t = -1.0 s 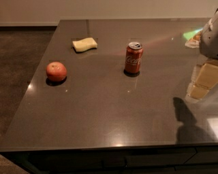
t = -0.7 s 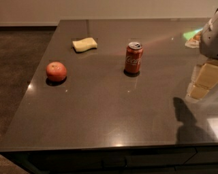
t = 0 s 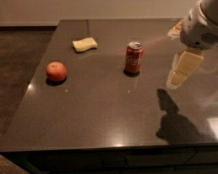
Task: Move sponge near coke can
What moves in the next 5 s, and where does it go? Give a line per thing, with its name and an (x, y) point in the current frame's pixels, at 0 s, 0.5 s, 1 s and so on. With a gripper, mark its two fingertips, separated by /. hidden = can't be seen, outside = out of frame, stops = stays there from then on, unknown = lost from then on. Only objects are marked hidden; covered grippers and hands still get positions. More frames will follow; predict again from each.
robot gripper: (171, 87)/(169, 34) (152, 75)/(151, 26) (132, 66)/(134, 23) (115, 59)/(119, 20) (103, 53)/(108, 19) (94, 51)/(100, 21) (89, 52)/(95, 24) (87, 52)/(94, 26) (85, 50)/(92, 25) (82, 52)/(89, 27) (80, 53)/(88, 29)

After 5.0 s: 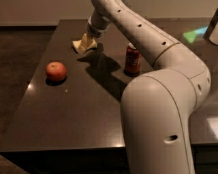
yellow sponge: (85, 45) (85, 45) (85, 45) (84, 45) (83, 45) (83, 45) (86, 44) (92, 45) (99, 49) (103, 53) (107, 55)
robot gripper: (80, 53)/(88, 29) (79, 55)/(87, 32) (77, 56)/(85, 33) (79, 54)/(85, 36) (81, 52)/(85, 39) (83, 51)/(86, 41) (88, 50)/(89, 40) (94, 50)/(94, 41) (103, 52)/(102, 43) (107, 55)/(105, 47) (111, 57)/(109, 49)

